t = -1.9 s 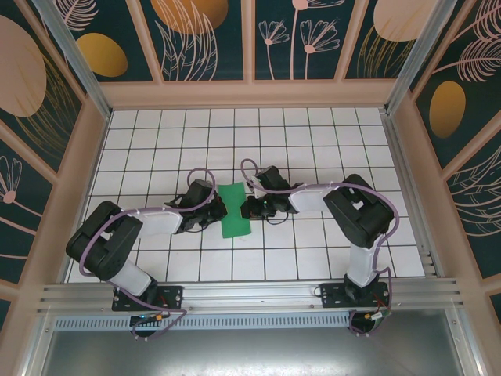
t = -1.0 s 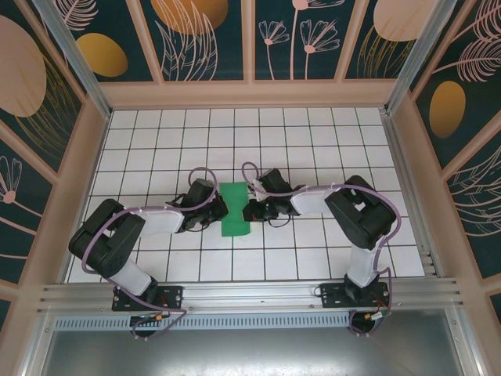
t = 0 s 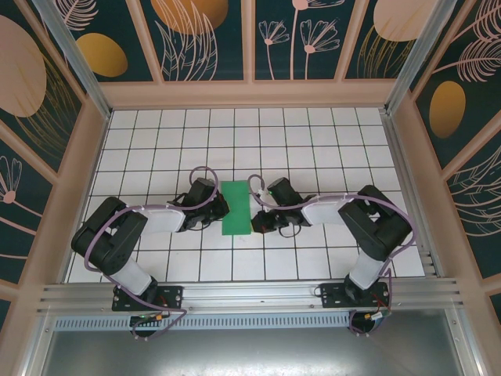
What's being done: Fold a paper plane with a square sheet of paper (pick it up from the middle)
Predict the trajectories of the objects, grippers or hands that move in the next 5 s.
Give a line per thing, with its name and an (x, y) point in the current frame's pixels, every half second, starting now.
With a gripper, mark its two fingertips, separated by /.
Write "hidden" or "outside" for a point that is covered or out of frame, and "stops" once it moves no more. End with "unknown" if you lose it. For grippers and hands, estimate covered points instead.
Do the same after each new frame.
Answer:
robot's left gripper: (225, 209)/(226, 209) (226, 208)/(226, 208) (226, 208)/(226, 208) (227, 207)/(227, 207) (229, 204)/(230, 204) (218, 194)/(226, 193) (230, 206)/(231, 205) (242, 214)/(242, 214) (248, 217)/(249, 216) stops
robot's right gripper: (252, 228)/(252, 228) (241, 216)/(241, 216) (247, 228)/(248, 228) (252, 218)/(252, 218) (243, 199)/(243, 199) (245, 201)/(246, 201) (243, 199)/(244, 199) (253, 199)/(254, 199) (253, 202)/(253, 202) (252, 203)/(252, 203) (250, 208)/(250, 209)

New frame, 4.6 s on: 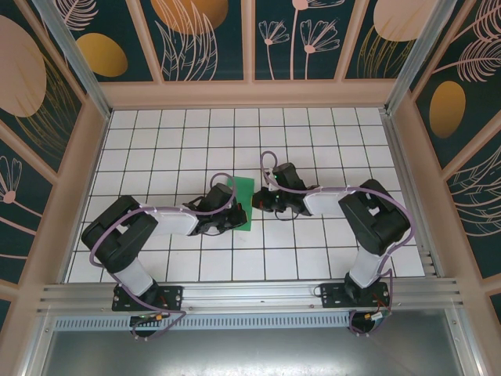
robot's left gripper: (245, 219)/(245, 219) (245, 218)/(245, 218) (244, 218)/(245, 218) (244, 219)/(245, 219) (244, 220)/(244, 220) (243, 221)/(244, 220) (243, 221)/(244, 221) (242, 220)/(242, 220) (242, 221)/(242, 221) (238, 183)/(238, 183) (240, 193)/(240, 193)
robot's right gripper: (252, 203)/(252, 203) (250, 208)/(250, 209) (250, 209)/(250, 209) (249, 202)/(249, 202) (253, 177)/(254, 177) (245, 193)/(245, 193) (244, 193)/(244, 193) (243, 183)/(243, 183) (261, 164)/(261, 164) (259, 191)/(259, 191) (244, 207)/(244, 207)

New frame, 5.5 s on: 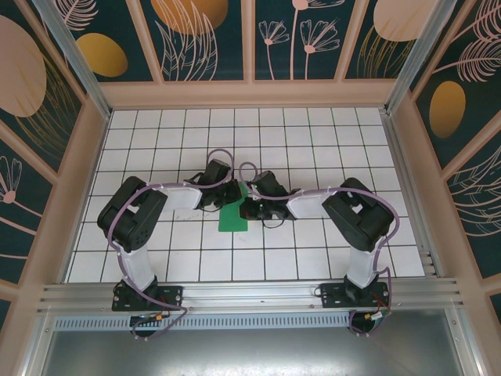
robot's left gripper: (238, 195)/(238, 195) (238, 195)/(239, 195) (223, 181)/(238, 174) (208, 216)/(225, 203) (217, 226)/(233, 215) (219, 227)/(233, 218) (222, 226)/(237, 218) (225, 223)/(239, 215) (224, 208)/(239, 202) (227, 218)/(237, 214) (235, 211)/(242, 208)
robot's right gripper: (241, 214)/(241, 214) (252, 227)/(252, 227) (252, 199)/(253, 199) (241, 189)/(244, 190) stops

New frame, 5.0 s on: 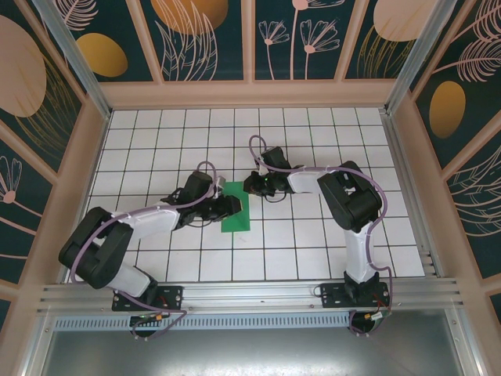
robot's right gripper: (244, 190)/(246, 190) (251, 188)/(255, 190) (252, 192)/(258, 195) (245, 198)/(249, 200) (245, 200)/(248, 202) (246, 203)/(246, 203) stops

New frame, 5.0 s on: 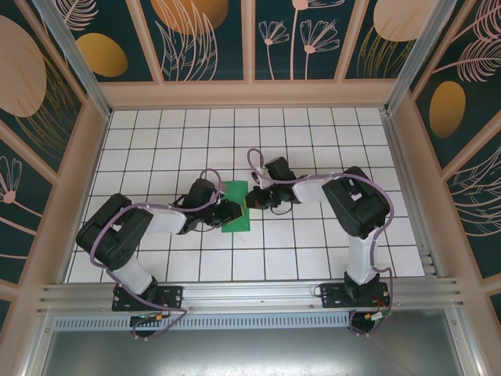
robot's left gripper: (240, 216)/(243, 213) (241, 215)/(244, 213) (241, 215)/(245, 213) (240, 216)/(244, 213) (241, 211)/(245, 209) (240, 214)/(244, 212) (239, 215)/(243, 213) (238, 215)/(242, 213) (239, 215)/(242, 213) (238, 215)/(241, 213) (236, 202)/(239, 200)

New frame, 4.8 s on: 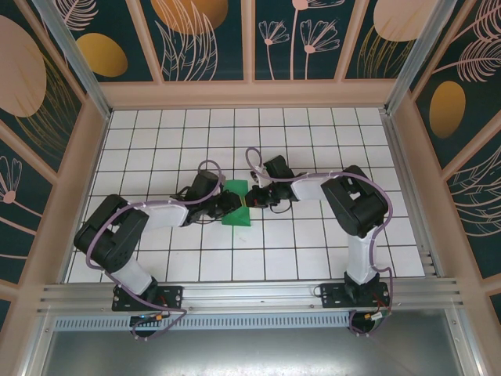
robot's left gripper: (237, 206)/(241, 204) (233, 207)/(236, 206) (226, 205)/(229, 203) (219, 197)/(222, 196) (232, 208)/(233, 208) stops
robot's right gripper: (245, 204)/(245, 204) (245, 204)/(245, 204) (245, 205)/(245, 205) (245, 205)/(245, 205) (245, 204)/(245, 204) (238, 203)/(239, 203) (240, 216)/(240, 216) (242, 218)/(243, 218) (244, 221)/(244, 221) (250, 227)/(251, 227) (241, 215)/(241, 215)

